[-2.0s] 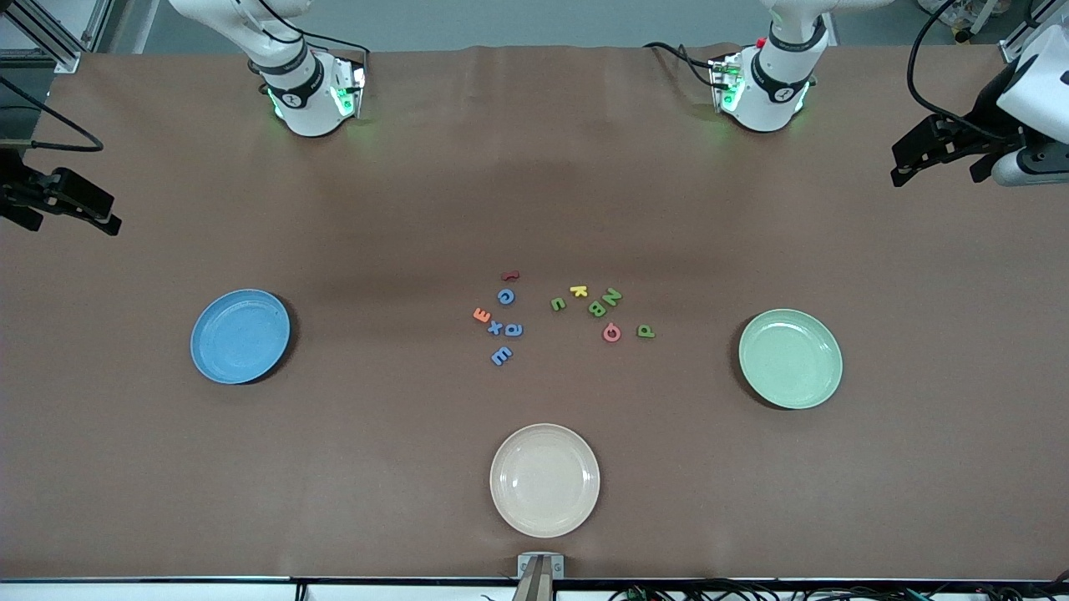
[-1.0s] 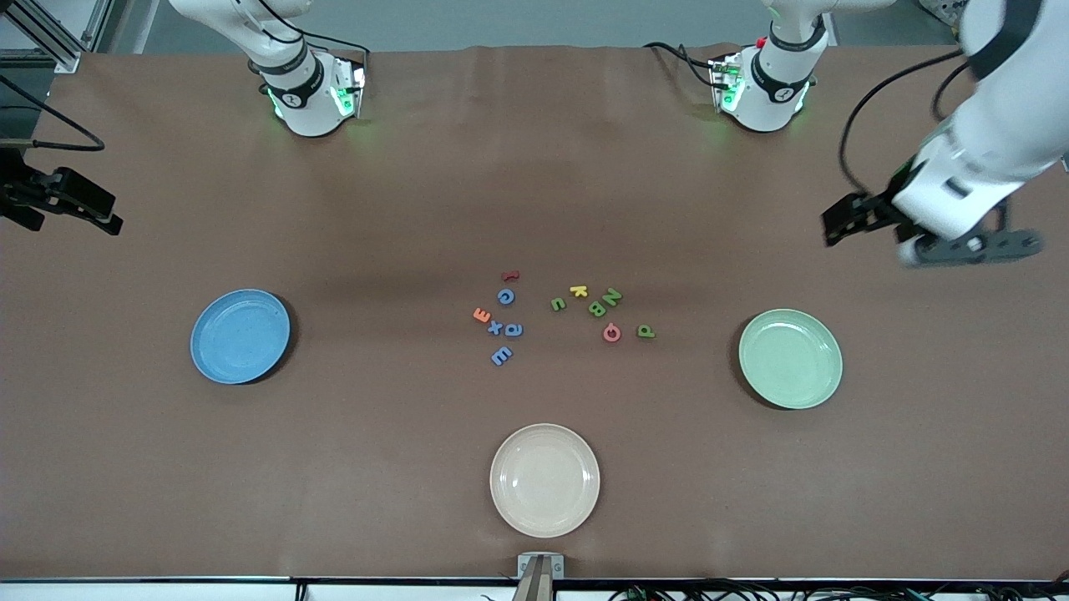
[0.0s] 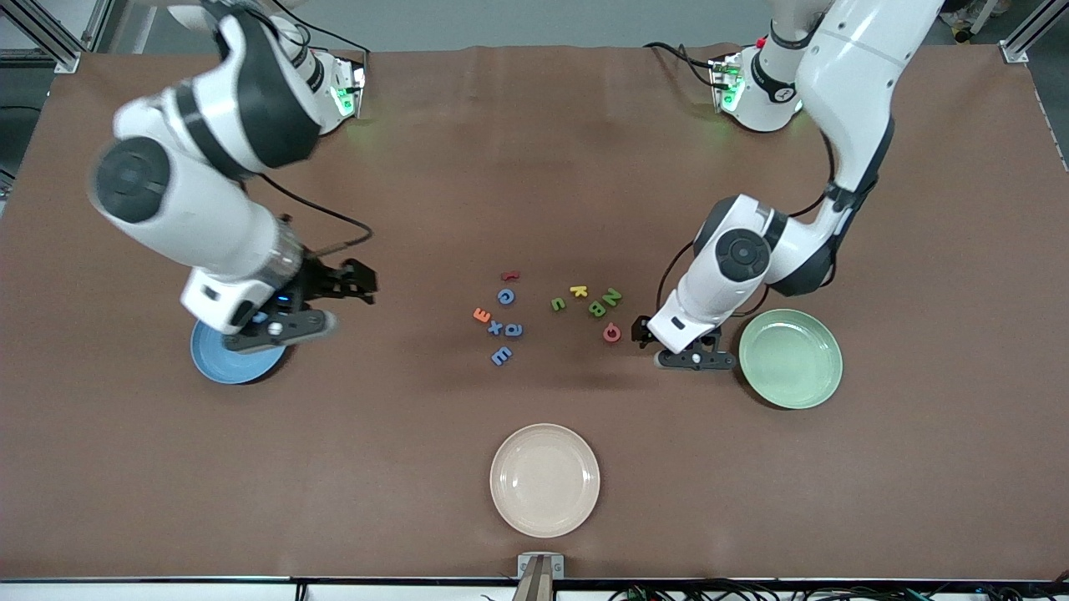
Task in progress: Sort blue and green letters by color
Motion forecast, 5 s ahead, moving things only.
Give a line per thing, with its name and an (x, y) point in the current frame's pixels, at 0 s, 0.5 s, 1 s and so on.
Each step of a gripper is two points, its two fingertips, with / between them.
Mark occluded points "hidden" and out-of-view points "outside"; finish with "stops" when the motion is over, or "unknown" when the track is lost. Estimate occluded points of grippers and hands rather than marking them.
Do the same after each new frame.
robot's left gripper: (643, 345)/(683, 347) (637, 337)/(669, 339) (636, 334)/(665, 335) (643, 333)/(659, 334) (700, 343)/(717, 343) (773, 352)/(790, 351) (761, 357)/(802, 352) (667, 339)/(709, 327) (632, 325)/(664, 302) (623, 320)/(647, 296) (613, 315)/(636, 292)
robot's right gripper: (315, 312)/(372, 298) (427, 327)/(476, 321) (467, 332)/(512, 333) (469, 343)/(511, 345) (477, 354)/(518, 356) (481, 357)/(519, 358) (489, 352)/(525, 352) (484, 356)/(518, 356) (489, 358)/(512, 358) (490, 359)/(509, 359) (445, 372)/(465, 371)

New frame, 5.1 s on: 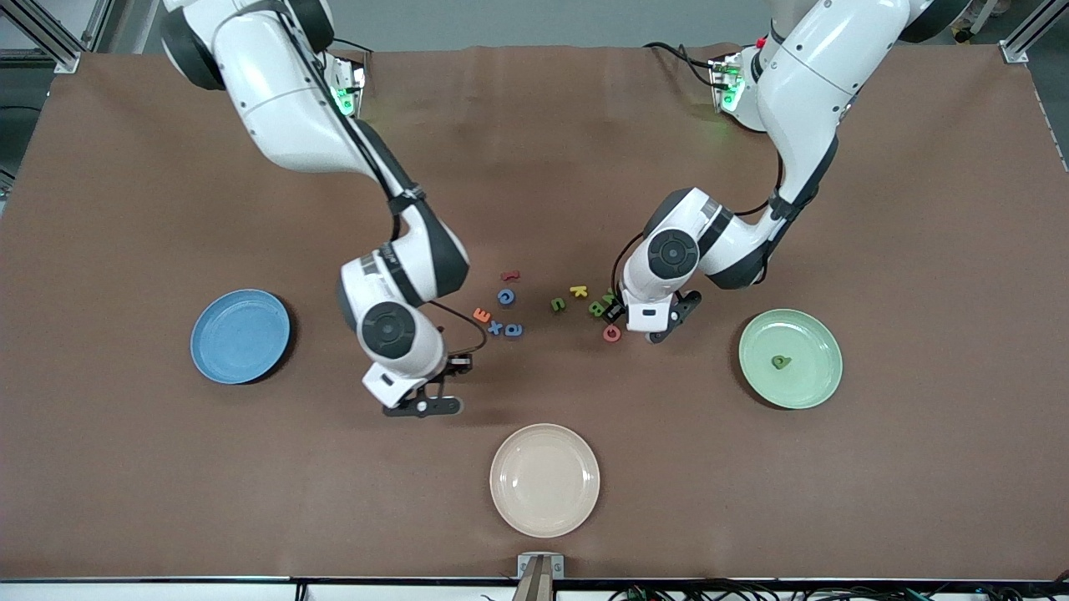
green letter N: (611, 297) (611, 297) (611, 297) hidden hidden hidden hidden (760, 376) stops
robot's left gripper: (611, 314)/(634, 291) (609, 314)/(630, 292) (608, 312)/(625, 295) (609, 308)/(620, 298) (660, 331)/(672, 322) (743, 356)/(757, 349) (768, 363)/(792, 351) (707, 348)/(742, 319) (634, 317)/(661, 289) (594, 304)/(613, 287) (591, 303)/(607, 288)
robot's right gripper: (433, 372)/(454, 371) (349, 371)/(370, 366) (273, 351)/(293, 344) (211, 348)/(231, 340) (225, 334)/(244, 326) (219, 335)/(248, 323) (238, 344)/(279, 330) (324, 333)/(367, 328) (403, 325)/(444, 328) (447, 324)/(485, 329) (466, 327)/(496, 330)

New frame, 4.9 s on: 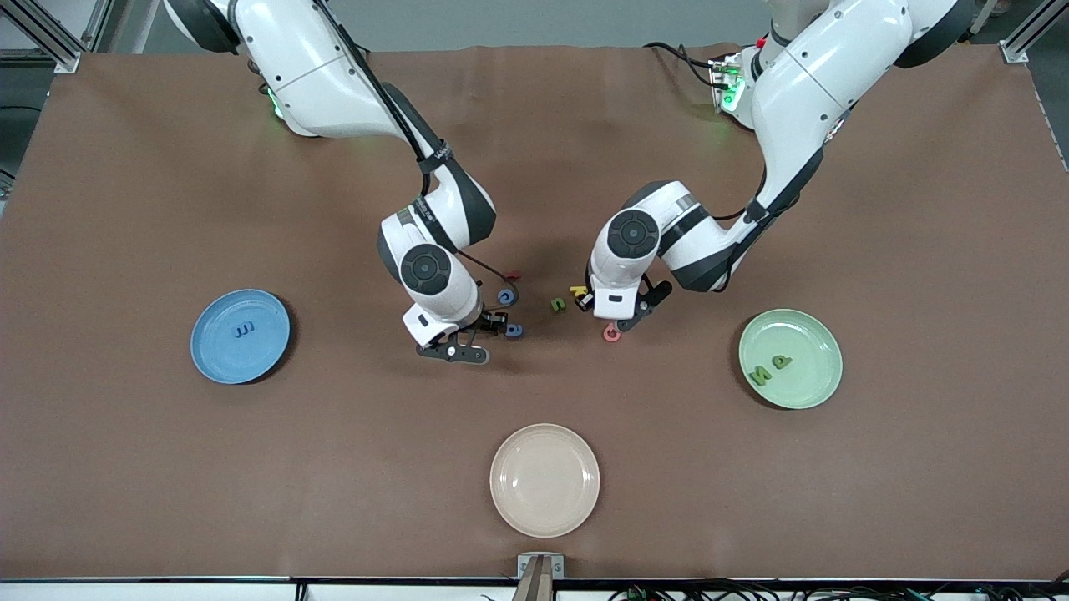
yellow letter k: (578, 290) (578, 290) (573, 289) (551, 283) (543, 280) stops
robot's left gripper: (591, 303)/(607, 288) (591, 306)/(605, 293) (591, 308)/(604, 295) (597, 302)/(598, 301) (610, 311)/(610, 310) (601, 312)/(610, 298) (592, 295)/(600, 275) (589, 289)/(599, 261) (583, 286)/(594, 256) (583, 283)/(590, 264) (597, 290)/(602, 280)
robot's right gripper: (465, 327)/(496, 330) (478, 328)/(507, 330) (479, 329)/(508, 331) (477, 329)/(507, 331) (472, 325)/(505, 327) (470, 327)/(511, 330) (481, 322)/(521, 329) (491, 315)/(527, 328) (504, 310)/(535, 332) (509, 315)/(535, 336) (507, 321)/(529, 339)

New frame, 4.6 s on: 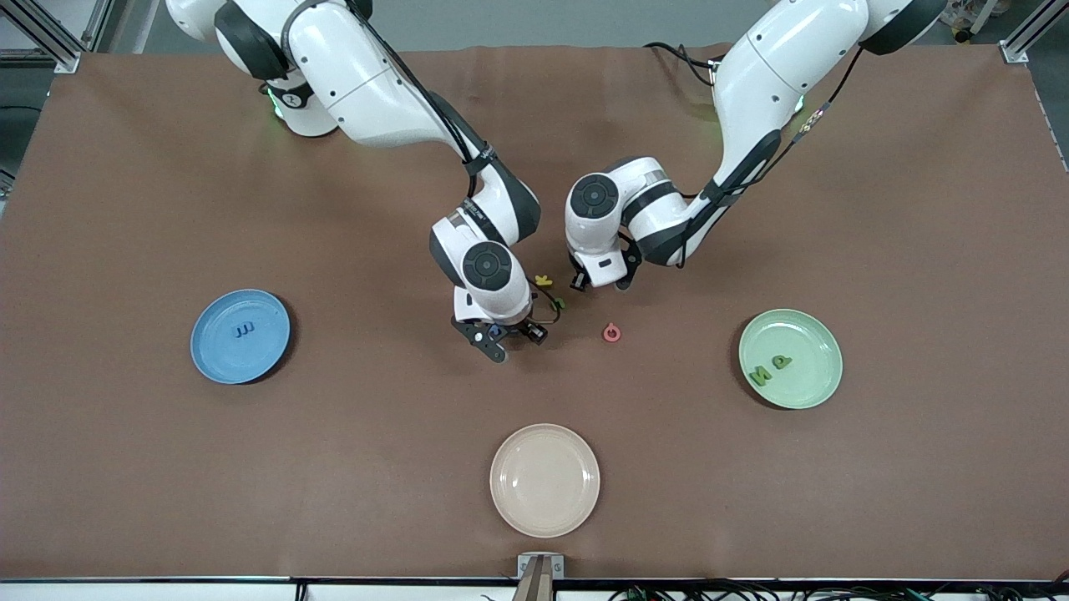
robot's left gripper: (584, 281)/(590, 265) (601, 295)/(606, 284) (678, 330)/(686, 320) (765, 355)/(776, 347) (771, 372)/(794, 355) (691, 359)/(728, 333) (580, 319)/(617, 299) (549, 303)/(581, 290) (546, 306)/(572, 296) stops
robot's right gripper: (510, 316)/(534, 336) (506, 321)/(528, 339) (511, 323)/(526, 335) (512, 324)/(524, 334) (489, 326)/(503, 335) (367, 337)/(384, 340) (260, 335)/(277, 333) (210, 348)/(227, 344) (239, 344)/(255, 339) (238, 344)/(266, 336) (302, 331)/(339, 328)

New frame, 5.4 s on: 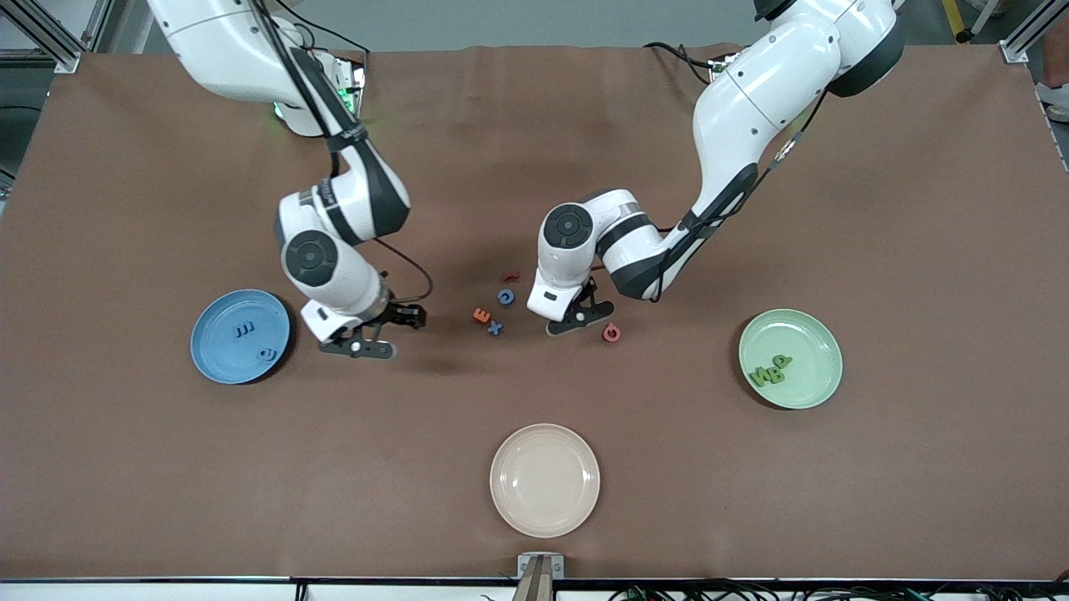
robot's left gripper: (555, 312)/(566, 308) (606, 336)/(617, 331) (711, 364)/(723, 361) (790, 366)/(803, 364) (776, 366)/(804, 362) (802, 395)/(854, 384) (833, 376)/(895, 365) (858, 316)/(928, 308) (895, 234)/(967, 225) (907, 217)/(980, 210) (905, 220)/(977, 214)
robot's right gripper: (380, 321)/(417, 325) (450, 327)/(486, 335) (475, 330)/(510, 336) (482, 327)/(513, 333) (490, 328)/(509, 331) (495, 329)/(505, 331) (494, 330)/(505, 331) (461, 331)/(473, 331) (383, 336)/(395, 335) (286, 344)/(297, 340) (238, 349)/(249, 345)

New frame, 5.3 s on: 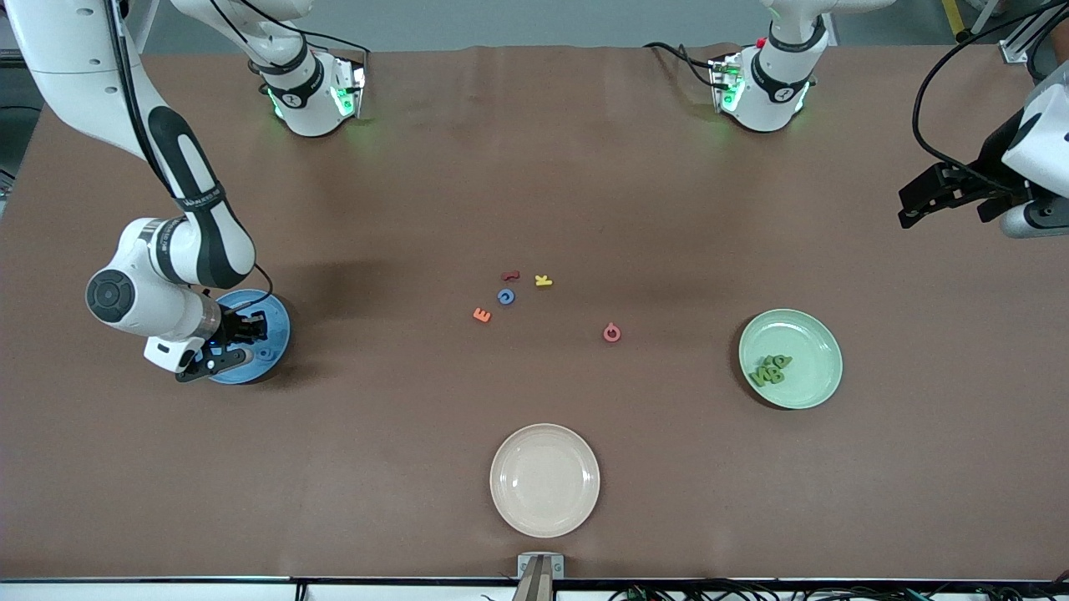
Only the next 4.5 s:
robot's right gripper: (251, 340)/(262, 336) (243, 338)/(276, 326) (329, 314)/(368, 310) (442, 281)/(480, 283) (485, 291)/(522, 294) (488, 294)/(524, 297) (490, 298)/(523, 301) (495, 300)/(517, 302) (498, 302)/(513, 303) (480, 302)/(497, 304)

